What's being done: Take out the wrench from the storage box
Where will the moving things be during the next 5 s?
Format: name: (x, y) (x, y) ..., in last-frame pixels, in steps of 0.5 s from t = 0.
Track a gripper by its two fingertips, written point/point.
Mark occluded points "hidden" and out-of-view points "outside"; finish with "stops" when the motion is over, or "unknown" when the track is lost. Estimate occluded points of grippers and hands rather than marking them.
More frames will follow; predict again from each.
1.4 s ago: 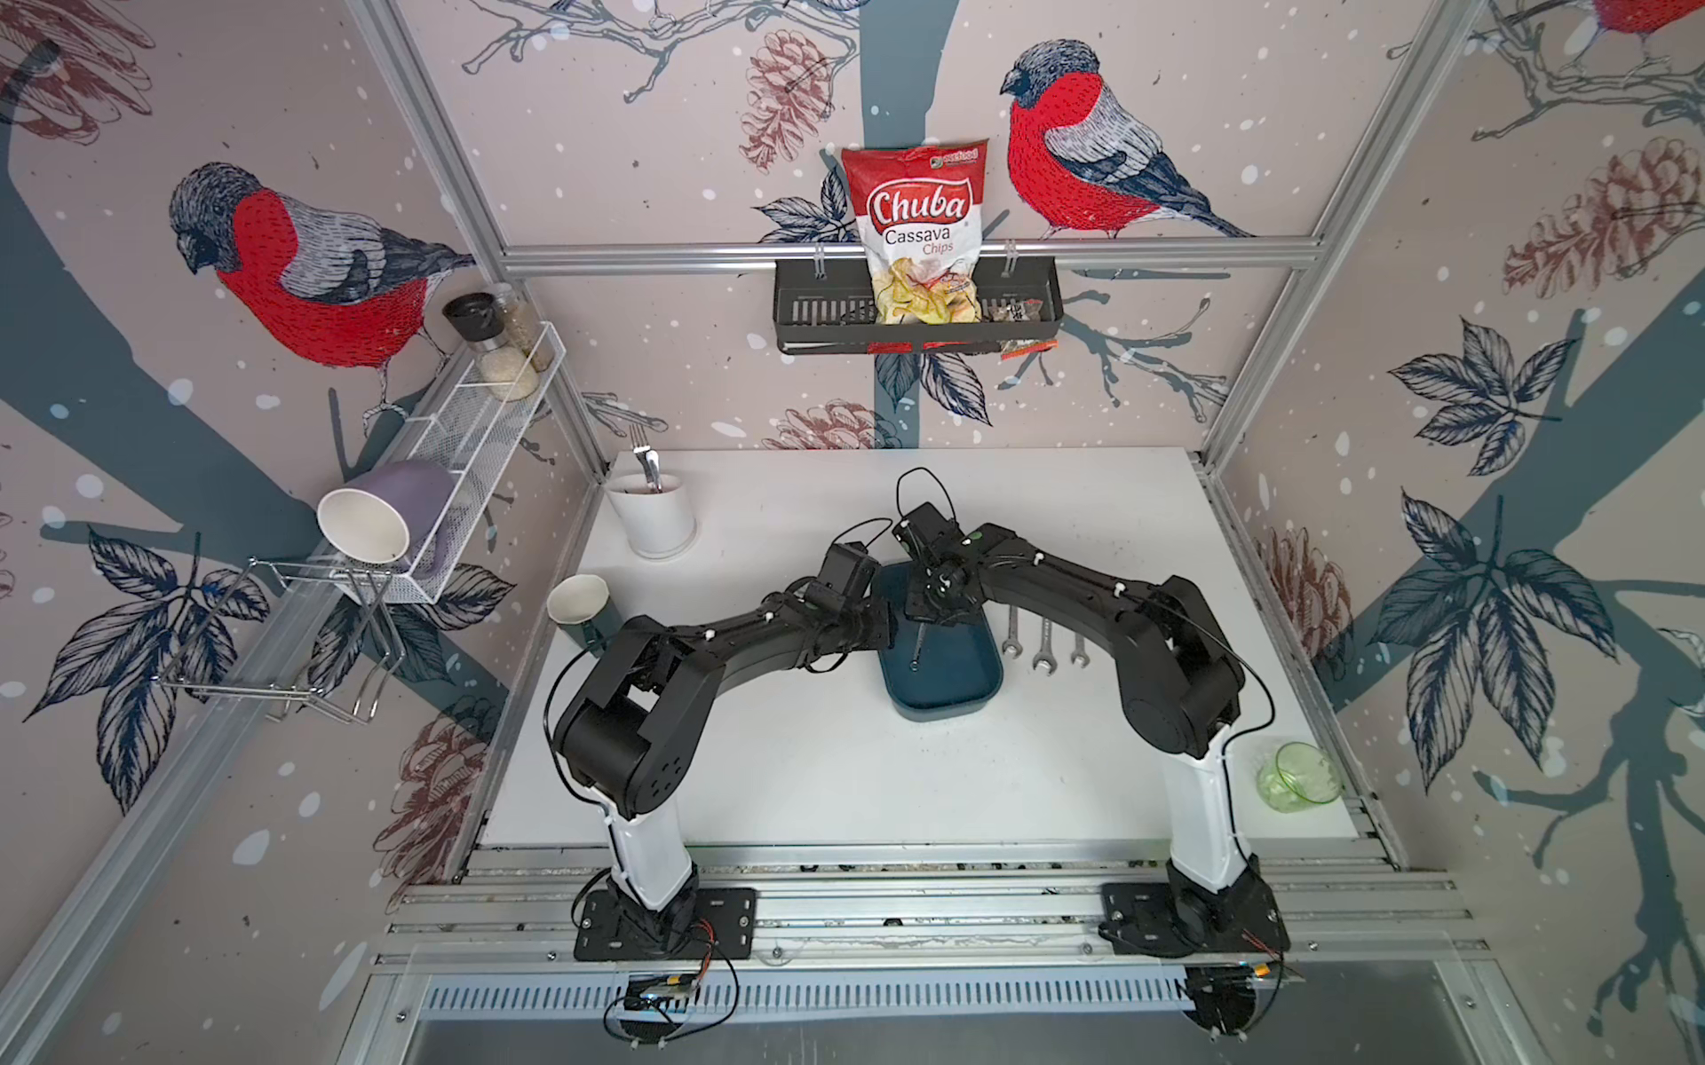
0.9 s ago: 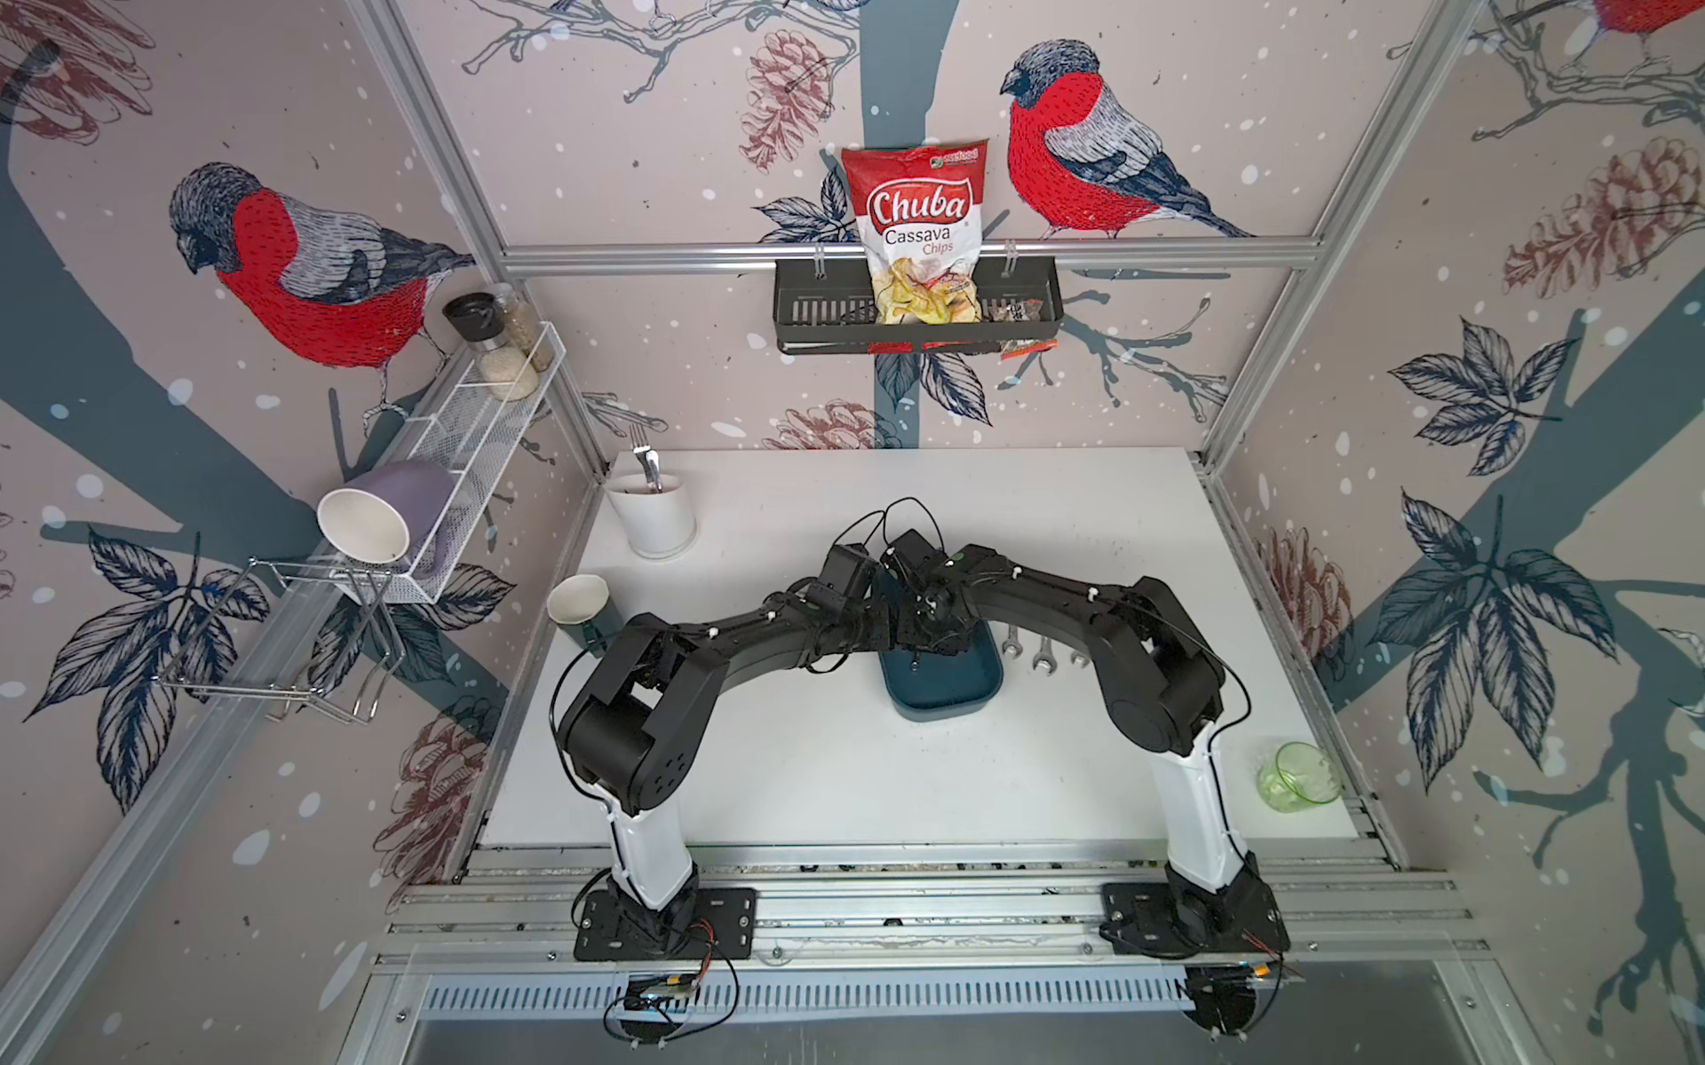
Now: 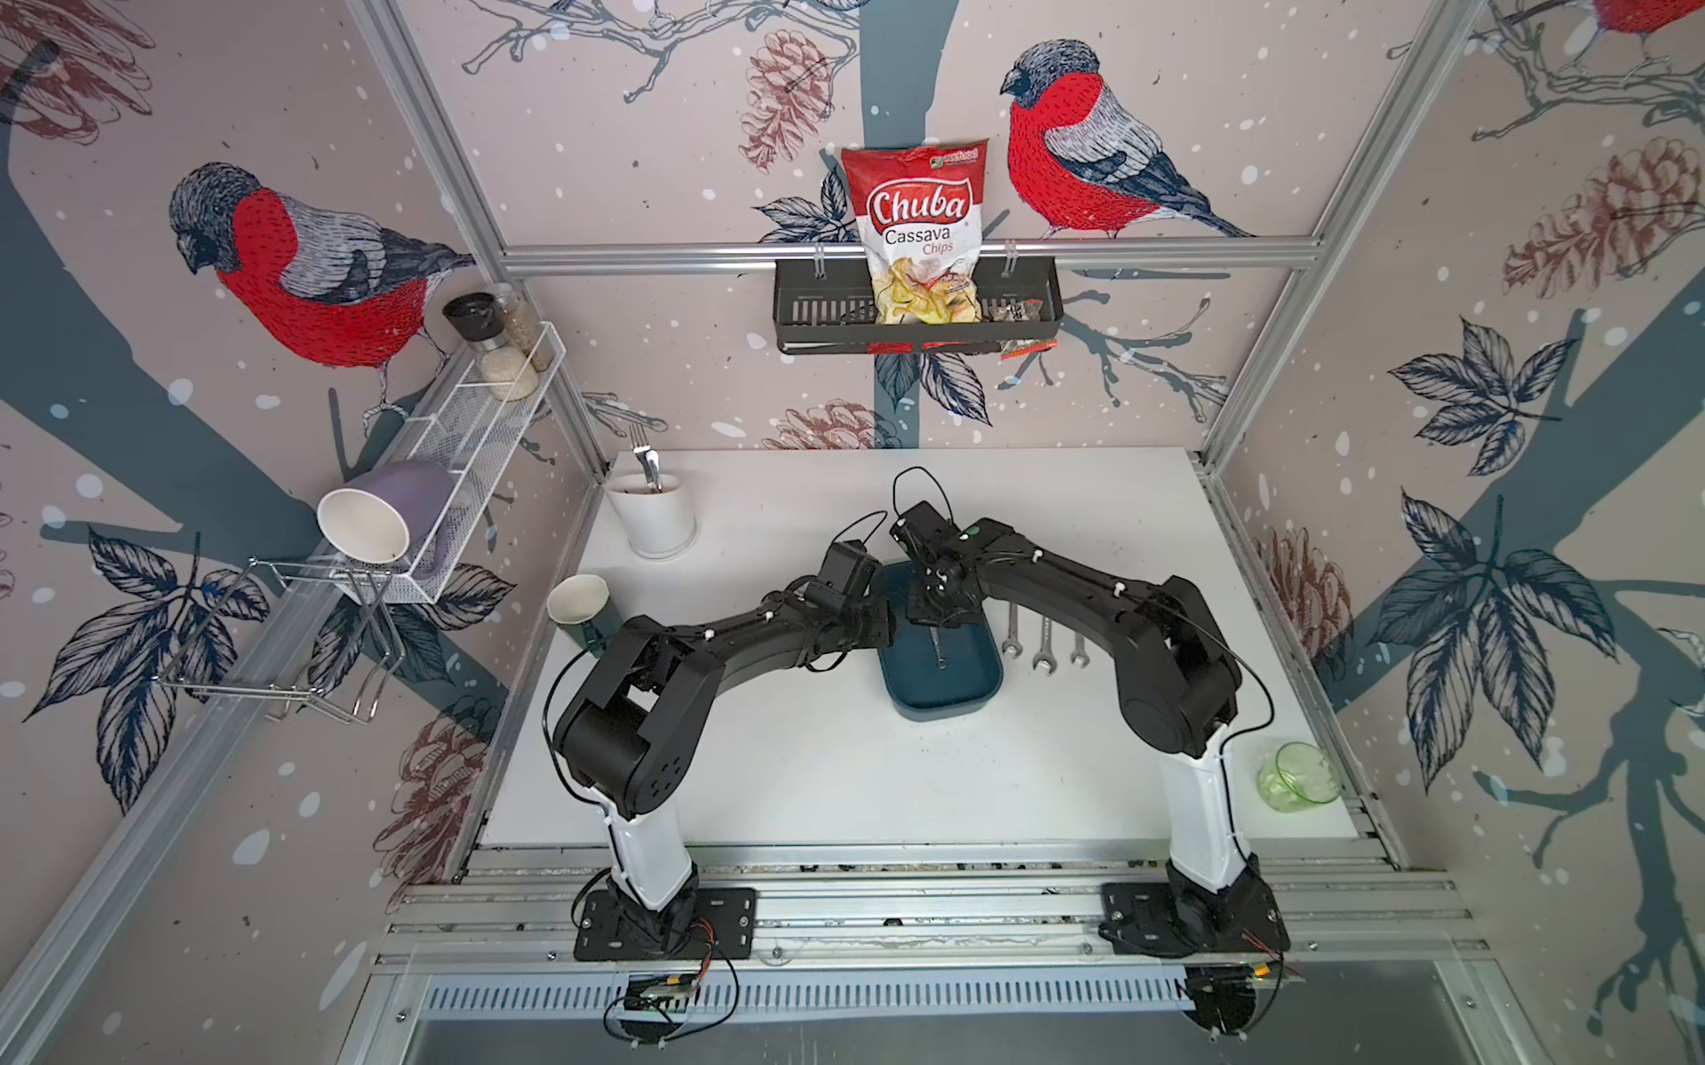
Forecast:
left gripper: (887, 634)/(887, 615) (887, 634)/(887, 615) (887, 634)/(887, 615) (887, 634)/(887, 615) (887, 634)/(887, 615) (887, 634)/(887, 615) (887, 634)/(887, 615) (900, 629)/(911, 615) (914, 643)/(936, 636) (942, 653)/(962, 646) (941, 648)/(960, 641)
right gripper: (922, 623)/(946, 626) (932, 620)/(956, 623) (927, 642)/(951, 642) (927, 634)/(951, 634) (943, 607)/(967, 610) (922, 639)/(946, 642) (919, 633)/(943, 633) (953, 603)/(973, 608) (1009, 601)/(1021, 585) (1031, 610)/(1044, 587) (1042, 613)/(1057, 589)

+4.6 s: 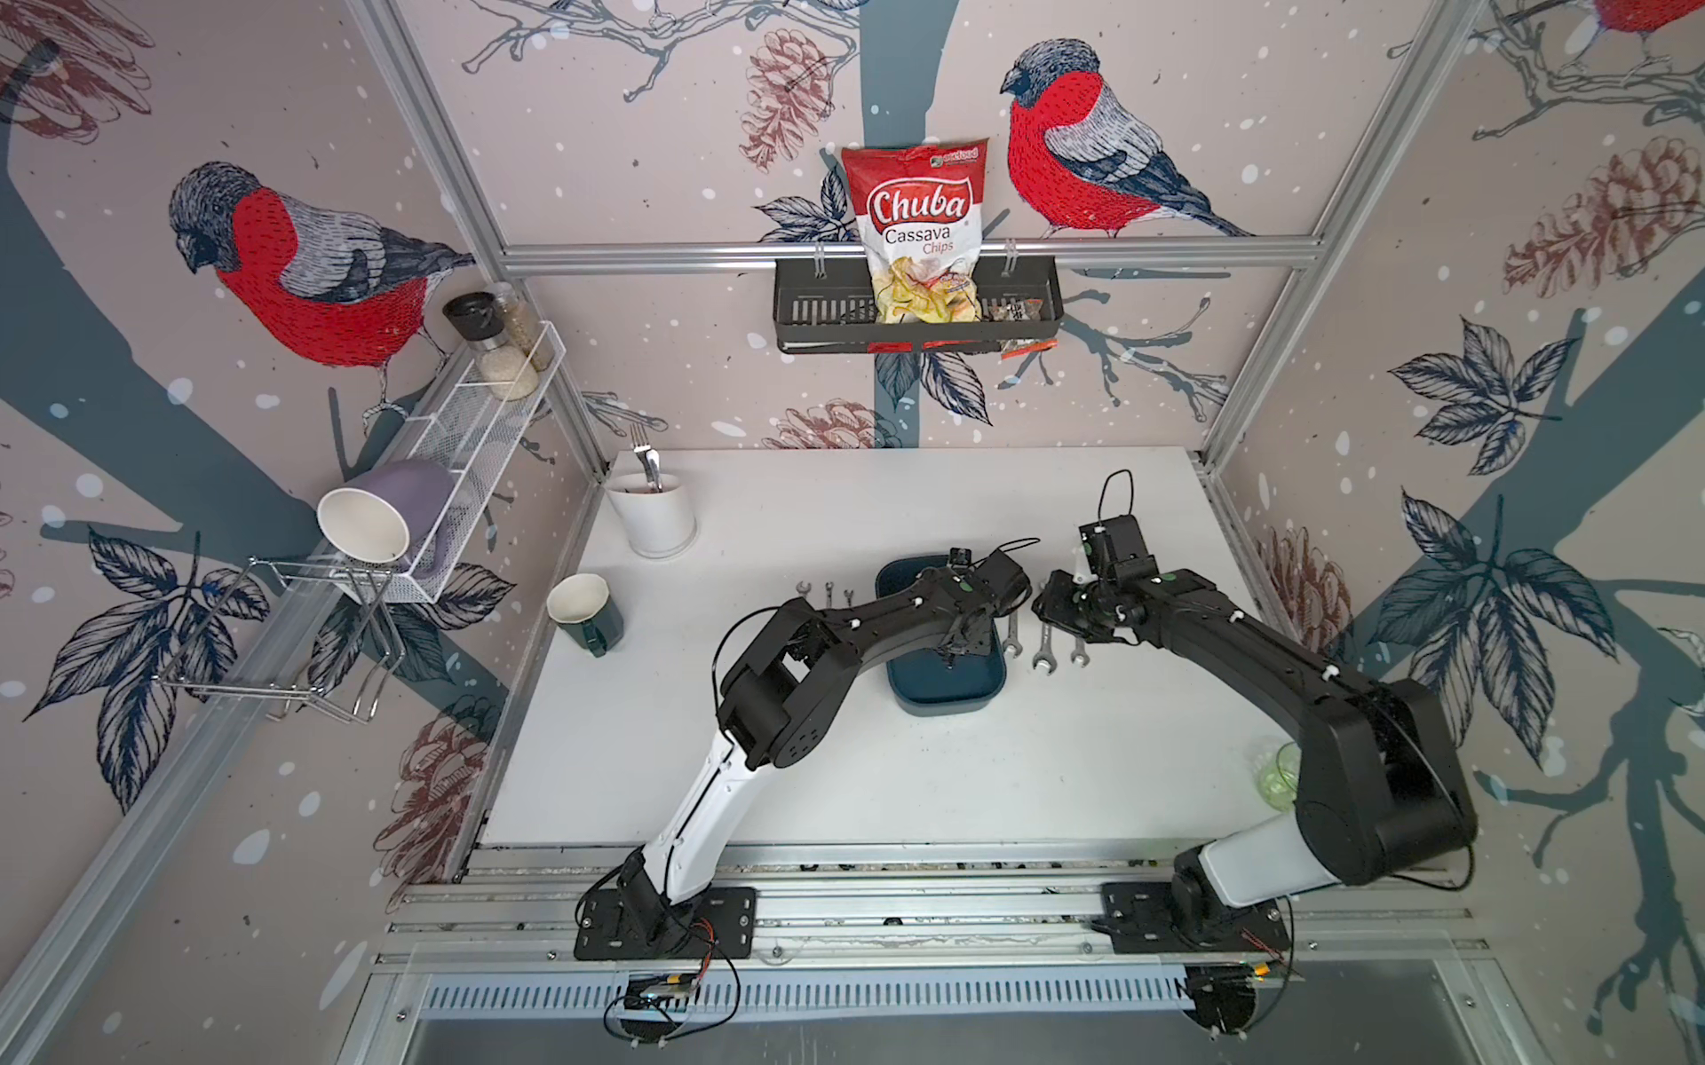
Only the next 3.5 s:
left gripper: (948, 655)/(967, 647) (939, 646)/(958, 639) (930, 636)/(948, 631) (874, 608)/(896, 603) (821, 647)/(842, 642) (748, 639)/(769, 633) (675, 631)/(696, 625) (631, 626)/(653, 620)
right gripper: (1034, 612)/(1047, 588) (1044, 614)/(1059, 590) (1055, 615)/(1071, 591) (1055, 615)/(1071, 591) (1055, 615)/(1071, 591) (1077, 625)/(1091, 598) (1098, 636)/(1112, 605) (1111, 642)/(1124, 610)

